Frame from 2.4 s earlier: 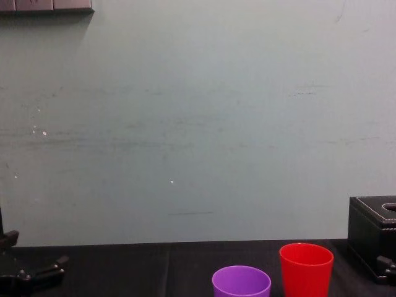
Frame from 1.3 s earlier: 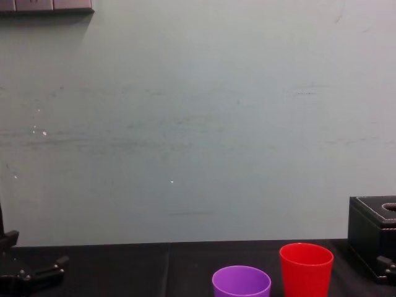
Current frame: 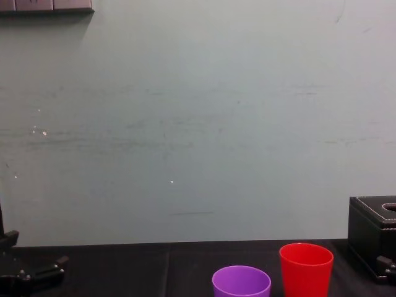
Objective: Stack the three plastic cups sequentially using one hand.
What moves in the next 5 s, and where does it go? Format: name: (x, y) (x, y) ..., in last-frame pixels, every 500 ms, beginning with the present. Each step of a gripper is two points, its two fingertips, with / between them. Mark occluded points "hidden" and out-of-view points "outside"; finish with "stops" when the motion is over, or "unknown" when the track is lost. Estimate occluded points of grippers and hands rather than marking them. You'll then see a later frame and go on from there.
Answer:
blue plastic cup: hidden hidden hidden hidden hidden hidden hidden hidden hidden (337, 273) (317, 215)
right gripper: (340, 296)/(379, 263) outside outside outside outside outside outside outside outside outside (282, 176)/(317, 162)

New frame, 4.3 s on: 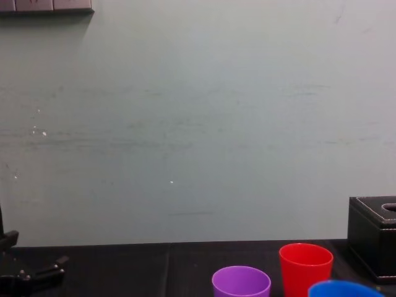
blue plastic cup: (345, 296) (325, 238) (308, 193) (304, 201) (308, 212) (308, 223) (309, 231) (311, 238) (311, 246) (305, 271) (305, 271)
right gripper: outside outside (281, 177)/(316, 164) (279, 187)/(311, 173) (282, 197)/(314, 183) (282, 209)/(314, 194) (284, 217)/(316, 201) (286, 226)/(317, 209) (287, 228)/(318, 212) (284, 229)/(318, 212) (293, 231)/(327, 213)

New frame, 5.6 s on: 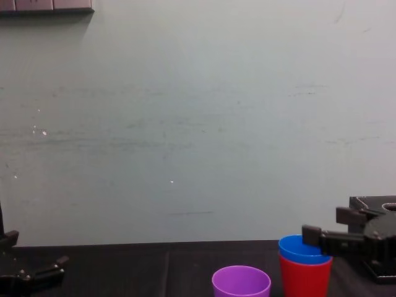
purple plastic cup: (241, 292) (241, 292) (241, 292) (241, 292) (241, 292) (241, 292) (241, 292) (239, 292) (245, 290) (300, 267) (342, 244)
right gripper: (304, 235)/(337, 215) (285, 263)/(321, 247) (267, 291)/(305, 279) (241, 296)/(282, 283) (227, 296)/(269, 278) (211, 296)/(254, 274) (212, 296)/(250, 277) (211, 296)/(246, 279) (218, 290)/(253, 273) (273, 258)/(310, 238) (315, 228)/(354, 209)

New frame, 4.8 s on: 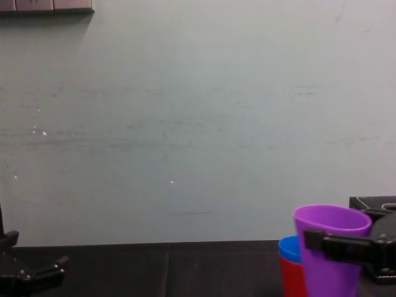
purple plastic cup: (332, 254) (355, 228) (337, 207) (313, 202) (304, 204) (300, 206) (300, 211) (301, 217) (305, 223) (310, 231) (310, 239)
right gripper: (306, 238)/(344, 218) (330, 212)/(368, 196) (312, 191)/(348, 177) (289, 187)/(321, 173) (280, 190)/(310, 177) (276, 192)/(306, 179) (277, 198)/(307, 184) (279, 205)/(309, 190) (282, 211)/(312, 196) (287, 219)/(317, 203) (287, 228)/(317, 212)

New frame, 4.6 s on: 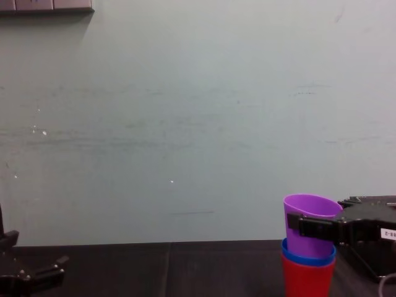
purple plastic cup: (311, 233) (310, 240) (310, 244) (309, 247) (308, 254) (307, 262) stops
right gripper: (288, 221)/(318, 205) (286, 229)/(316, 213) (285, 233)/(316, 217) (285, 236)/(315, 219) (283, 238)/(317, 220) (282, 238)/(322, 220) (291, 236)/(332, 217) (309, 246)/(351, 222) (321, 275)/(366, 247) (327, 288)/(374, 258) (327, 288)/(374, 258)

